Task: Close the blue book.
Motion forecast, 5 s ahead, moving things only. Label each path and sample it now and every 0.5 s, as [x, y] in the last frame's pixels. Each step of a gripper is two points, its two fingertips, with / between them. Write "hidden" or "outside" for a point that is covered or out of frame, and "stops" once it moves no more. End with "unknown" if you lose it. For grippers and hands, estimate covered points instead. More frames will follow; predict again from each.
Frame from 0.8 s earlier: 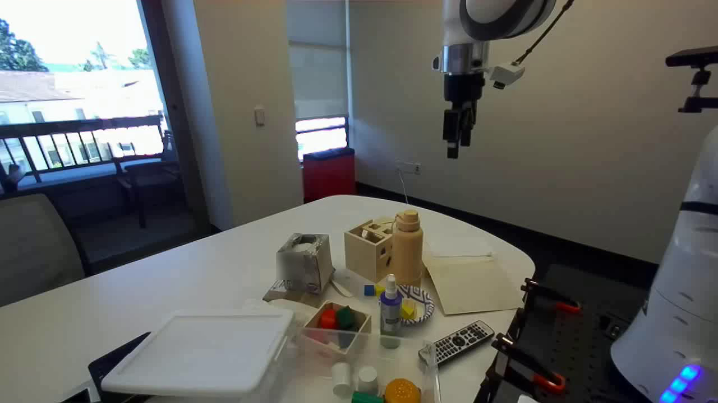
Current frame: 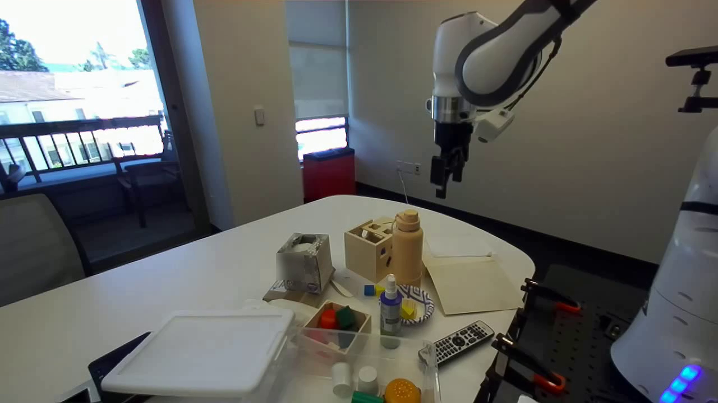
blue book: [468, 273] [468, 273] [468, 273] [468, 273] [468, 273] [468, 273] [467, 270] [465, 265] [461, 259] [458, 251] [457, 245]
gripper: [455, 181]/[441, 196] [470, 228]/[453, 248] [489, 271]/[471, 293] [484, 293]/[468, 316] [483, 298]/[465, 320] [481, 294]/[462, 315] [477, 293]/[457, 312] [468, 276]/[448, 294] [459, 260]/[440, 278] [454, 236]/[433, 251] [448, 216]/[427, 227]

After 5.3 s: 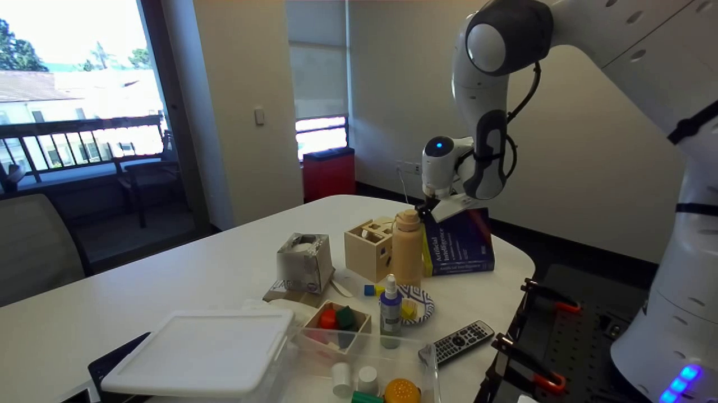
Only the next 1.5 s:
gripper: [445, 211]/[424, 221] [443, 199]/[421, 209] [466, 225]/[444, 237] [495, 226]/[473, 238]

